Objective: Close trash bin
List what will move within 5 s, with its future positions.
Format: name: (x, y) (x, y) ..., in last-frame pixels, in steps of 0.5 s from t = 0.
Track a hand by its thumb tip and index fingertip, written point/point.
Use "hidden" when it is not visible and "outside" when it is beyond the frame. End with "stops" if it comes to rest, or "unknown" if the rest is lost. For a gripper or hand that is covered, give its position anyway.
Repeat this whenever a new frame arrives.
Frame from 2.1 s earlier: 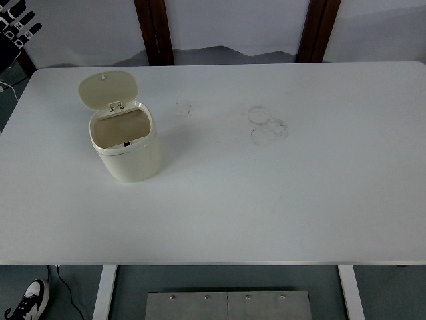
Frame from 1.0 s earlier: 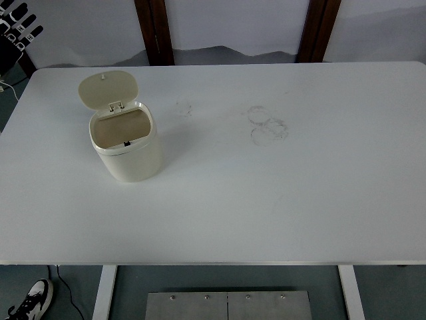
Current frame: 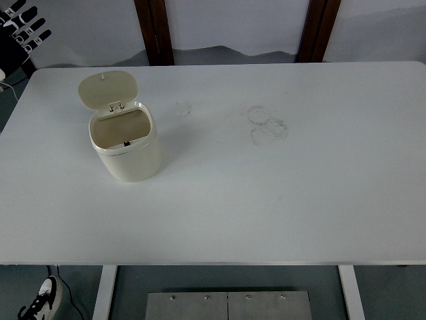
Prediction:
cream lidded trash bin: (122, 129) (122, 129) (122, 129) (122, 129) (122, 129) (123, 130) (125, 136) (126, 141) stops
left black-and-white robot hand: (36, 9)/(25, 1) (72, 24)/(63, 16) (98, 33)/(88, 20) (114, 50)/(104, 32) (118, 53)/(107, 34) (120, 74)/(110, 57) (139, 84)/(132, 65) (131, 106)/(123, 88) (133, 109)/(125, 91) stops

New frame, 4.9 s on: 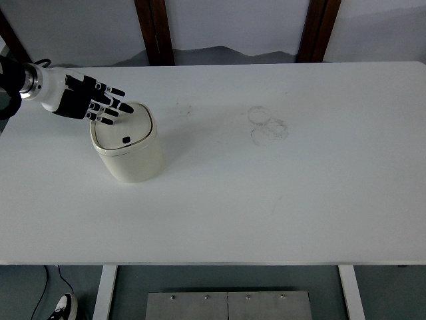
cream lidded trash bin: (127, 142) (136, 141) (139, 141) (139, 141) (139, 141) (139, 141) (139, 142) (139, 142) (138, 143) (142, 148) (145, 151)
left black-and-white robot hand: (132, 111)/(124, 94) (143, 108)/(135, 91) (147, 109)/(139, 92) (147, 110)/(139, 93) (147, 109)/(138, 91) (151, 99)/(143, 81) (164, 102)/(154, 83) (165, 112)/(154, 93) (165, 119)/(154, 100) (164, 119)/(153, 101) (164, 106)/(152, 87)

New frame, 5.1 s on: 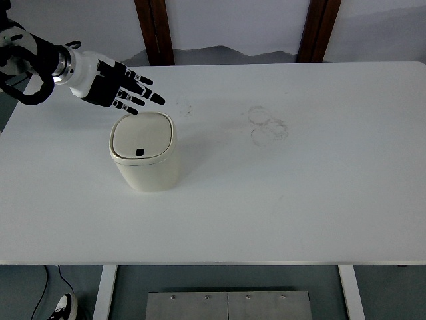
left black-and-white robot hand: (164, 103)/(152, 83) (160, 18)/(149, 2) outside outside outside (53, 0)/(38, 0) (56, 0)/(41, 0) (56, 2)/(42, 0) (61, 10)/(49, 0) (69, 17)/(56, 1) (61, 5)/(49, 0)

